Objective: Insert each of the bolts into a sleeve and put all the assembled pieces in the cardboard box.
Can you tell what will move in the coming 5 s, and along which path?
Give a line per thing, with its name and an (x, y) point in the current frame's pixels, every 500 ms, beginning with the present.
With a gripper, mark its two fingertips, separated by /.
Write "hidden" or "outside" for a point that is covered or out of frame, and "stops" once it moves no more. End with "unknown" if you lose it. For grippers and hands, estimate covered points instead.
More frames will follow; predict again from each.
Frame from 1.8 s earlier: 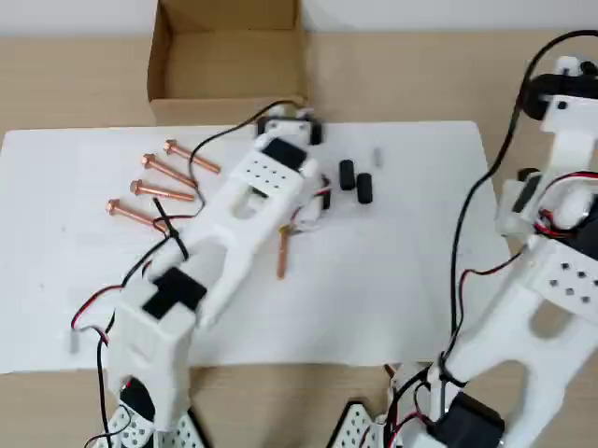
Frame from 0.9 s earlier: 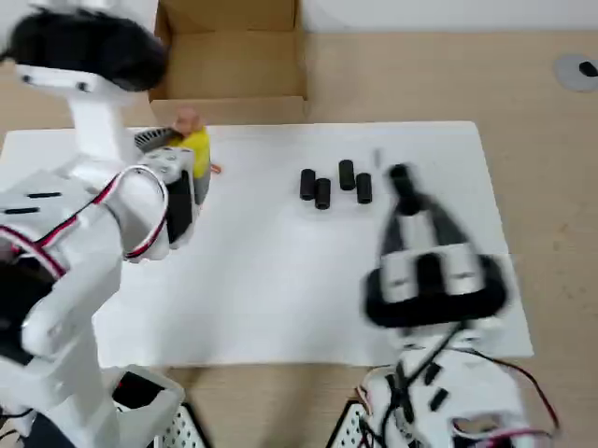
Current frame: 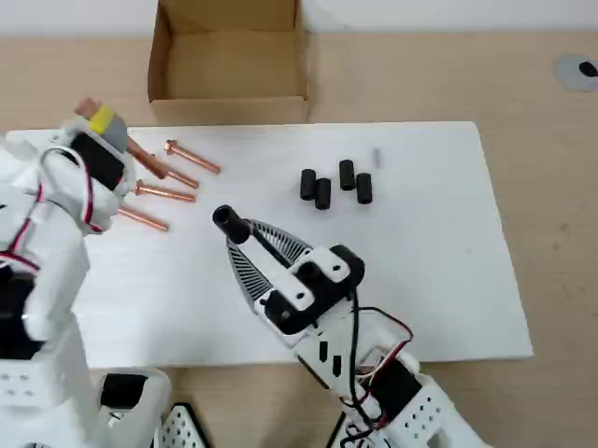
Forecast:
copper bolt: (125, 142) (183, 143) (206, 146) (216, 164) (221, 178) (221, 183) (222, 189) (229, 196) (235, 195) (237, 198) (236, 208)
black sleeve: (231, 224) (232, 221) (232, 221) (237, 225) (240, 228) (240, 231) (240, 233) (241, 234) (242, 234) (241, 236) (239, 240)
left gripper: (92, 121)/(106, 110) (152, 126)/(172, 114) (179, 125)/(204, 115) (192, 141)/(215, 136) (199, 153)/(222, 151) (197, 157)/(222, 155) (198, 162)/(223, 159) (207, 169)/(231, 167) (217, 167)/(239, 166) (220, 169)/(241, 170) (220, 180)/(240, 181)
right gripper: (229, 237)/(247, 221) (227, 237)/(247, 222) (227, 237)/(247, 222) (228, 237)/(248, 223) (228, 238)/(250, 225) (229, 242)/(250, 228) (229, 245)/(251, 231) (230, 246)/(251, 231) (232, 247)/(252, 231) stops

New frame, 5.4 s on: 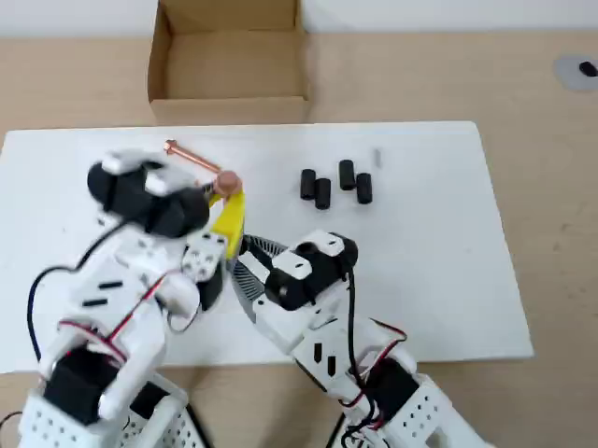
copper bolt: (235, 216) (234, 232) (242, 227) (251, 222) (262, 210) (284, 171) (270, 90) (261, 35) (265, 38) hidden (276, 93)
black sleeve: (238, 243) (238, 244) (245, 233) (252, 222) (261, 206) (284, 170) (271, 89) (261, 33) (264, 35) hidden (274, 90)
left gripper: (220, 188)/(239, 189) (216, 204)/(236, 209) (176, 194)/(197, 195) (136, 183)/(158, 182) (105, 175)/(128, 171) (110, 180)/(130, 174) (118, 190)/(135, 182) (124, 199)/(140, 190) (132, 203)/(149, 197) (136, 203)/(148, 201) (123, 202)/(140, 196)
right gripper: (230, 253)/(247, 236) (231, 254)/(248, 236) (237, 244)/(255, 227) (244, 235)/(263, 219) (253, 219)/(274, 204) (274, 179)/(296, 164) (261, 102)/(283, 91) (251, 47)/(272, 40) (254, 46)/(275, 41) (256, 47)/(283, 42) (259, 16)/(292, 10)

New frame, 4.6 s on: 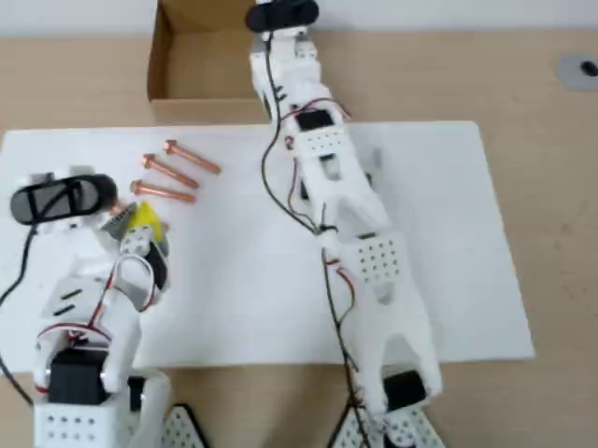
left gripper: (136, 203)/(147, 202) (120, 202)/(138, 194) (105, 190)/(116, 181) (98, 192)/(105, 196) (98, 195)/(99, 211) (121, 197)/(106, 230) (124, 198)/(105, 230) (125, 190)/(107, 217) (134, 189)/(116, 214) (131, 195)/(119, 216) (128, 192)/(123, 207)
right gripper: (255, 45)/(285, 39) (260, 9)/(293, 3) (306, 37)/(336, 32) (333, 102)/(362, 100) (355, 155)/(383, 155) stops

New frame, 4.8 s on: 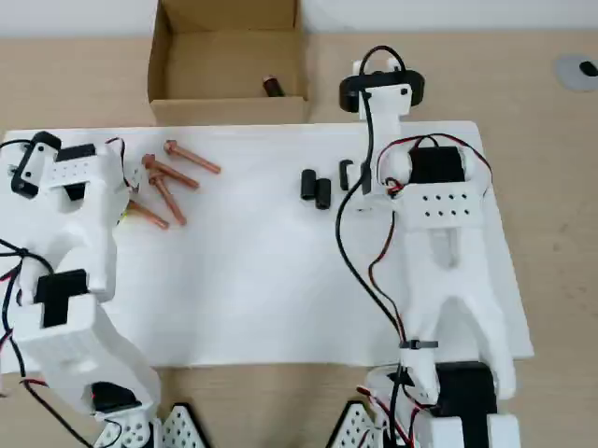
copper bolt: (139, 211) (139, 198) (139, 185) (144, 178) (155, 183) (159, 187) (160, 188) (160, 188) (159, 189) (158, 192) (157, 194)
black sleeve: hidden hidden hidden (364, 188) hidden (364, 188) (368, 189) (371, 189) (372, 190) stops
left gripper: (130, 199)/(121, 217) (126, 182)/(125, 191) (122, 165)/(128, 164) (128, 163)/(143, 158) (143, 175)/(162, 171) (147, 178)/(167, 175) (148, 179)/(168, 176) (148, 179)/(168, 176) (147, 181)/(168, 178) (146, 184)/(166, 181) (145, 187)/(165, 184)
right gripper: (353, 155)/(381, 155) (360, 164)/(388, 164) (367, 172)/(396, 172) (350, 176)/(378, 175) (326, 169)/(354, 164) (342, 172)/(370, 170) (356, 184)/(384, 184) (358, 188)/(384, 188) (361, 189)/(384, 188) (364, 190)/(385, 189) (367, 192)/(385, 190)

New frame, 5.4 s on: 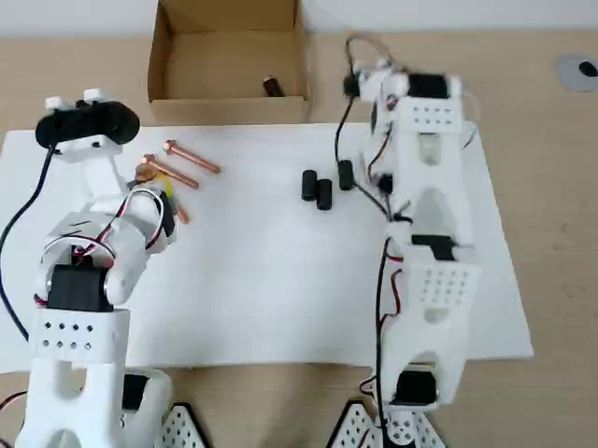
copper bolt: (155, 189) (135, 186) (114, 182) (187, 157) (208, 187) (212, 238) (208, 242) (198, 217) (200, 217) (210, 225) (220, 235)
black sleeve: (385, 181) (358, 204) (332, 227) (251, 247) (230, 267) (234, 262) (241, 253) stops
left gripper: (141, 181)/(163, 176) (113, 177)/(136, 170) (84, 174)/(110, 164) (159, 149)/(186, 140) (181, 178)/(209, 172) (186, 225)/(213, 221) (183, 228)/(209, 224) (169, 208)/(195, 199) (170, 208)/(197, 198) (181, 214)/(208, 207) (192, 223)/(220, 216)
right gripper: (377, 181)/(394, 180) (350, 209)/(369, 202) (323, 236)/(343, 224) (240, 255)/(262, 240) (221, 274)/(239, 255) (224, 269)/(243, 251) (230, 260)/(250, 243) stops

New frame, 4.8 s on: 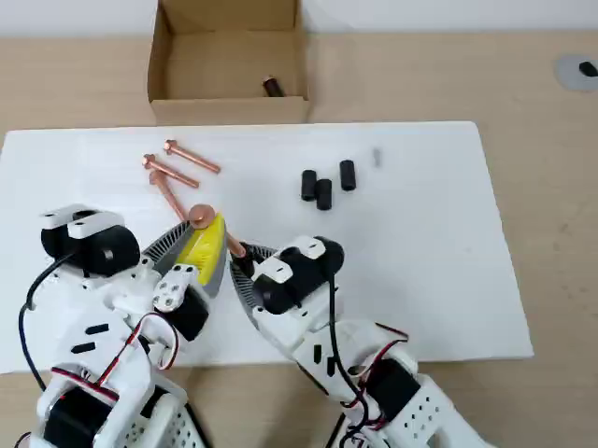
copper bolt: (220, 233) (220, 237) (219, 227) (218, 219) (223, 224) (228, 228) (230, 224) (236, 224) (245, 227) (253, 229) (300, 176)
black sleeve: (243, 257) (243, 257) (242, 258) (242, 250) (243, 247) (245, 247) (246, 247) (248, 244) (251, 238) (254, 231) (301, 179)
left gripper: (192, 222)/(220, 216) (192, 224)/(220, 217) (192, 214)/(220, 208) (190, 206)/(218, 202) (195, 210)/(224, 208) (202, 212)/(230, 211) (205, 209)/(233, 208) (215, 215)/(241, 216) (230, 227)/(253, 232) (245, 239)/(264, 248) (148, 204)/(181, 202)
right gripper: (231, 263)/(251, 246) (231, 263)/(251, 246) (231, 264)/(251, 246) (231, 256)/(252, 238) (232, 253)/(252, 233) (234, 253)/(252, 232) (235, 254)/(254, 232) (237, 250)/(257, 228) (241, 243)/(260, 221) (244, 236)/(264, 214) (285, 178)/(314, 161)

